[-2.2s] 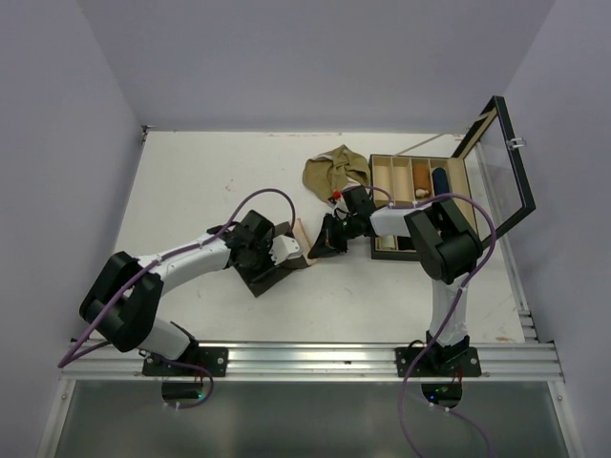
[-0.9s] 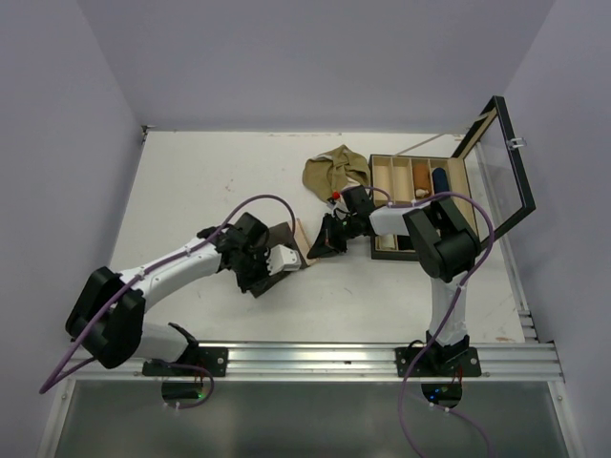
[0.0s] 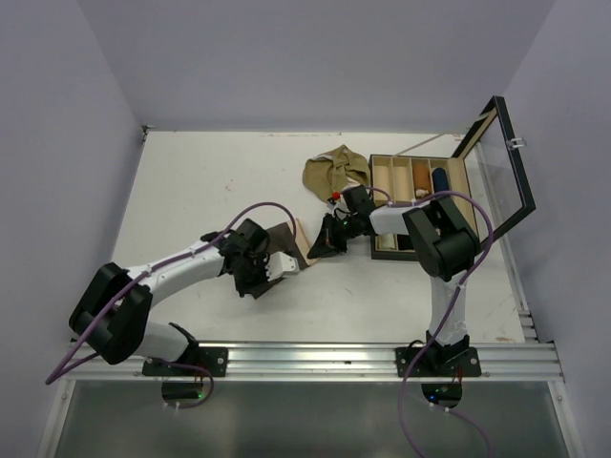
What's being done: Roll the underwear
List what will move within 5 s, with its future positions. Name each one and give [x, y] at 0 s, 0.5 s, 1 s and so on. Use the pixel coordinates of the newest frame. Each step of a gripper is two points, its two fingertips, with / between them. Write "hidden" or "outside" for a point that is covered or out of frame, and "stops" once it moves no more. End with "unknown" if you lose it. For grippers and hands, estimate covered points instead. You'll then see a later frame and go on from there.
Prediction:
robot's right gripper: [309, 257]/[310, 257] [312, 258]/[312, 258] [315, 260]/[315, 260] [318, 261]/[318, 261] [322, 253]/[322, 253] [321, 254]/[325, 255] [317, 260]/[322, 261] [321, 262]/[323, 262] [318, 263]/[322, 264] [316, 252]/[321, 252] [313, 255]/[317, 256]

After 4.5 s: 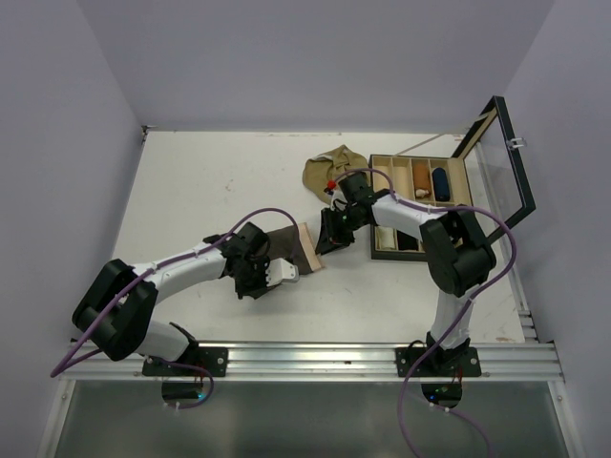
robot's left gripper: [256, 296]/[256, 296] [256, 296]/[256, 296] [256, 296]/[256, 296] [256, 296]/[256, 296] [256, 296]/[256, 296] [255, 296]/[255, 296] [255, 296]/[255, 296] [244, 290]/[245, 299] [254, 254]/[257, 261] [256, 261]/[259, 264] [255, 256]/[258, 257]
robot's right gripper: [316, 252]/[321, 252] [313, 255]/[317, 256] [313, 254]/[318, 254] [312, 250]/[317, 250] [315, 250]/[316, 250] [311, 240]/[312, 240] [308, 266]/[309, 266] [307, 265]/[308, 265] [298, 269]/[300, 270] [278, 230]/[280, 230] [288, 237]/[290, 237]

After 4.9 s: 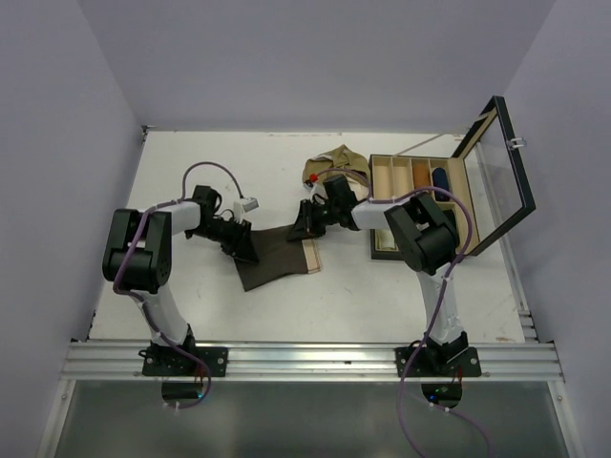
robot's left gripper: [255, 258]/[258, 260] [254, 242]/[257, 244] [249, 234]/[254, 234] [240, 233]/[246, 233] [246, 235]/[250, 238] [242, 244]/[246, 244] [244, 249]/[248, 252] [245, 241]/[250, 241] [231, 233]/[237, 239] [234, 258]/[238, 262] [239, 249]/[243, 253]
robot's right gripper: [288, 239]/[290, 239] [284, 235]/[288, 236] [275, 221]/[288, 225] [279, 222]/[291, 226] [272, 237]/[283, 240] [277, 251]/[287, 256] [275, 236]/[283, 238] [284, 247]/[291, 251] [277, 222]/[284, 222] [296, 218]/[299, 216] [306, 248]/[308, 247]

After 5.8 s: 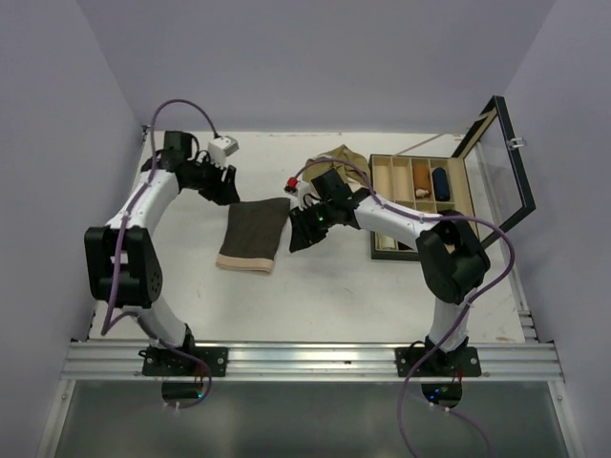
robot's left gripper: [227, 193]/[239, 200] [209, 246]/[221, 248] [208, 259]/[216, 259] [208, 257]/[215, 257] [214, 259]/[214, 259] [209, 255]/[209, 255] [214, 248]/[214, 248] [222, 246]/[222, 246] [224, 249]/[224, 249] [223, 244]/[223, 244] [224, 243]/[224, 243]
robot's right gripper: [290, 250]/[295, 247] [256, 256]/[260, 253] [243, 259]/[247, 256] [226, 251]/[231, 249] [226, 257]/[231, 255] [242, 230]/[255, 228] [257, 245]/[269, 237] [224, 275]/[234, 253] [227, 267]/[237, 246] [226, 268]/[234, 248] [232, 256]/[234, 250]

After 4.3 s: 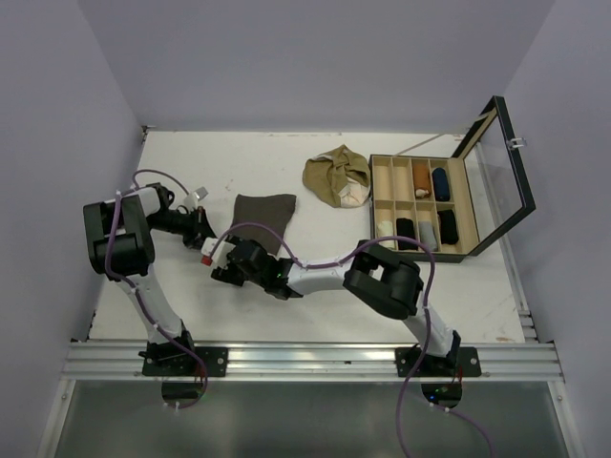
dark brown underwear with beige waistband: [260, 228] [258, 226] [256, 224] [254, 223] [253, 223] [251, 222] [248, 220] [250, 220] [257, 220] stops
robot's left gripper: [223, 247]/[223, 247] [224, 243]/[224, 243] [222, 245]/[224, 243] [220, 250]/[225, 245] [230, 251]/[230, 250] [222, 248]/[222, 248] [220, 241]/[221, 241] [222, 237]/[222, 237] [239, 238]/[240, 238] [248, 238]/[249, 239] [234, 242]/[235, 243]
robot's right gripper: [226, 267]/[235, 247] [229, 262]/[234, 250] [234, 252]/[234, 252] [234, 253]/[234, 253] [231, 255]/[231, 254] [249, 226]/[254, 222] [246, 249]/[249, 248] [244, 251]/[247, 250] [244, 249]/[247, 249] [276, 230]/[279, 231] [275, 216]/[277, 216]

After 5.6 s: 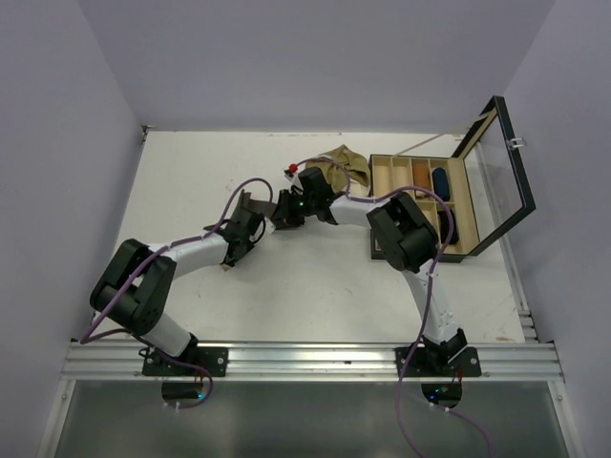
dark brown underwear with beige waistband: [250, 227] [239, 233] [234, 239] [234, 239] [234, 239] [234, 239] [234, 239] [235, 240] [236, 245] [238, 249] [241, 257]
robot's left gripper: [222, 251]/[224, 254] [208, 253]/[210, 257] [203, 252]/[204, 255] [203, 251]/[204, 254] [203, 251]/[204, 255] [203, 251]/[204, 255] [203, 252]/[204, 255] [203, 252]/[204, 254] [204, 253]/[205, 255] [210, 259]/[213, 269] [206, 270]/[211, 290]
robot's right gripper: [268, 226]/[271, 226] [280, 194]/[288, 192] [273, 187]/[284, 176] [255, 211]/[272, 210] [245, 206]/[259, 211] [242, 210]/[256, 214] [249, 215]/[251, 215] [253, 219]/[254, 219] [263, 242]/[263, 242] stops

